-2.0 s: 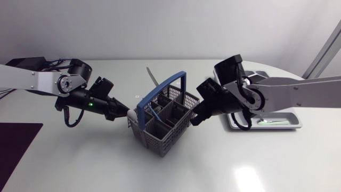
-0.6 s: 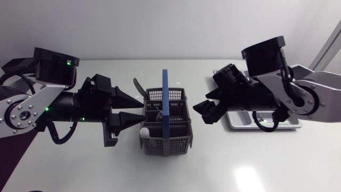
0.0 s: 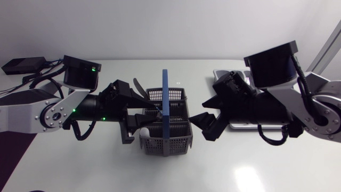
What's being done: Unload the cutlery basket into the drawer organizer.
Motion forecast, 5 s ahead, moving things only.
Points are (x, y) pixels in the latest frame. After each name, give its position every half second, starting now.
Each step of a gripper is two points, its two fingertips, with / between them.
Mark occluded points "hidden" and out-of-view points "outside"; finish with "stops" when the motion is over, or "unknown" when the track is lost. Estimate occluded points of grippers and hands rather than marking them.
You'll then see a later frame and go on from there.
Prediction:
blue chopstick: (165, 114) (165, 114) (165, 114) (155, 103) (145, 91) (139, 81) (145, 80) (129, 68) (128, 71) (132, 78) (132, 78)
robot's left gripper: (155, 106)/(159, 120) (162, 103)/(165, 114) (163, 107)/(164, 109) (151, 95)/(151, 95) (118, 87)/(118, 87) (123, 66)/(123, 66) (141, 52)/(141, 53) (104, 21)/(104, 22) (118, 44)/(118, 45) stops
robot's right gripper: (188, 121)/(203, 106) (187, 123)/(202, 108) (187, 125)/(201, 109) (187, 127)/(201, 111) (189, 128)/(204, 111) (185, 116)/(201, 96) (180, 113)/(196, 92) (180, 113)/(196, 91) (151, 100)/(167, 79) (131, 96)/(145, 78) (134, 94)/(138, 88)

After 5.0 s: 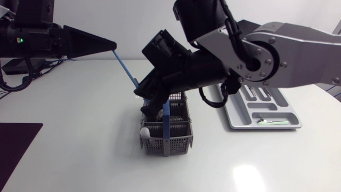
blue chopstick: (132, 78) (127, 74) (177, 38) (236, 58) (241, 87) (232, 101) (227, 103) stops
white plastic spoon: (149, 137) (149, 137) (149, 137) (149, 137) (149, 137) (149, 137) (149, 137) (149, 137) (150, 134) (146, 123) (140, 114)
robot's left gripper: (116, 46)/(116, 46) (115, 29)/(115, 28) outside (119, 68)/(128, 76) (129, 103)/(136, 109) (133, 120)/(139, 127) (139, 129)/(145, 135) (142, 132)/(148, 138) (148, 134)/(149, 135) (143, 120)/(144, 120) (130, 108)/(130, 108)
robot's right gripper: (134, 94)/(138, 88) (138, 96)/(138, 95) (177, 62)/(177, 62) (242, 70)/(243, 70) (239, 98)/(239, 98) (233, 109)/(237, 109) (230, 107)/(245, 106) (226, 108)/(243, 105) (225, 108)/(243, 105) (227, 106)/(246, 100) (230, 107)/(249, 100)

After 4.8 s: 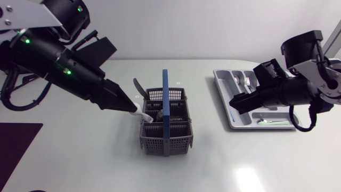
white plastic spoon: (141, 113) (139, 116) (169, 146) (186, 163) (192, 166) (207, 154) (232, 134) (256, 115) (267, 110) (270, 115) (272, 120)
robot's left gripper: (135, 111)/(135, 111) (129, 116)/(129, 116) (162, 149)/(162, 149) (182, 166)/(182, 166) (188, 165)/(188, 165) (188, 159)/(189, 160) (180, 91)/(190, 103) (132, 65)/(142, 72) (113, 73)/(124, 78) (113, 80)/(124, 85) (114, 86)/(124, 92)
robot's right gripper: (229, 105)/(248, 99) (228, 114)/(246, 105) (217, 141)/(229, 121) (201, 176)/(204, 147) (190, 176)/(191, 160) (189, 168)/(189, 167) (213, 148)/(213, 148) (255, 115)/(255, 115) (270, 111)/(270, 111) (269, 120)/(271, 117) (269, 124)/(280, 112)

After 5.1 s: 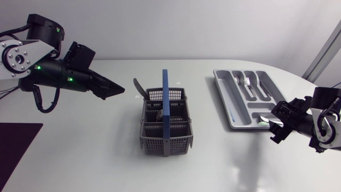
metal table knife: (145, 94) (145, 94) (145, 94) (145, 94) (145, 95) (144, 87) (131, 62) (120, 59) (143, 77) (173, 98) (200, 113)
robot's left gripper: (115, 85)/(125, 91) (129, 82)/(137, 95) (140, 93)/(145, 106) (144, 90)/(147, 98) (151, 94)/(151, 96) (150, 90)/(150, 90) (141, 63)/(141, 63) (128, 64)/(128, 64) (157, 95)/(157, 95) (200, 115)/(200, 115) (209, 124)/(209, 124)
robot's right gripper: (268, 123)/(280, 109) (244, 127)/(258, 110) (227, 127)/(240, 109) (219, 126)/(231, 109) (218, 126)/(230, 109) (217, 127)/(229, 110) (219, 125)/(232, 107) (221, 130)/(235, 109) (225, 148)/(236, 122) (215, 161)/(221, 131) (196, 163)/(200, 136)

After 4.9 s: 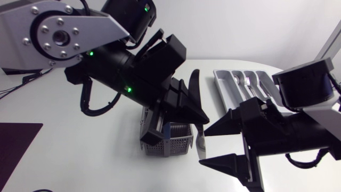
metal table knife: (198, 115) (207, 109) (217, 102) (228, 96) (245, 90) (262, 84) (274, 80) (268, 85) (266, 89) hidden hidden
robot's left gripper: (209, 123)/(209, 123) (209, 125)/(209, 125) (205, 109)/(207, 126) (179, 81)/(184, 107) (149, 67)/(160, 90) (137, 76)/(149, 98) (134, 80)/(145, 102) (131, 80)/(142, 104) (129, 89)/(141, 113) (140, 97)/(150, 119) (141, 89)/(151, 108)
robot's right gripper: (198, 165)/(202, 135) (193, 150)/(194, 144) (196, 147)/(196, 146) (225, 122)/(225, 121) (263, 92)/(263, 92) (277, 88)/(277, 88) (272, 96)/(273, 96) (271, 98)/(275, 97) (267, 89)/(279, 88) (230, 100)/(246, 91) (202, 126)/(216, 112)

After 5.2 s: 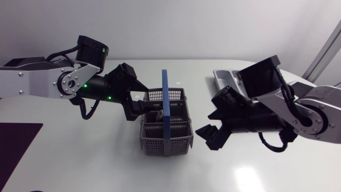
robot's left gripper: (149, 89)/(157, 109) (159, 100)/(162, 118) (164, 110)/(165, 123) (162, 117)/(162, 124) (163, 120)/(163, 123) (161, 125)/(161, 125) (158, 123)/(158, 123) (153, 102)/(152, 119) (123, 70)/(134, 83) (128, 88)/(138, 99) (126, 96)/(134, 109)
robot's right gripper: (195, 134)/(209, 119) (191, 144)/(204, 127) (191, 145)/(203, 128) (191, 147)/(204, 130) (191, 148)/(204, 130) (190, 149)/(203, 131) (188, 152)/(200, 133) (188, 153)/(200, 133) (187, 154)/(199, 134) (185, 151)/(197, 133) (193, 134)/(207, 120)

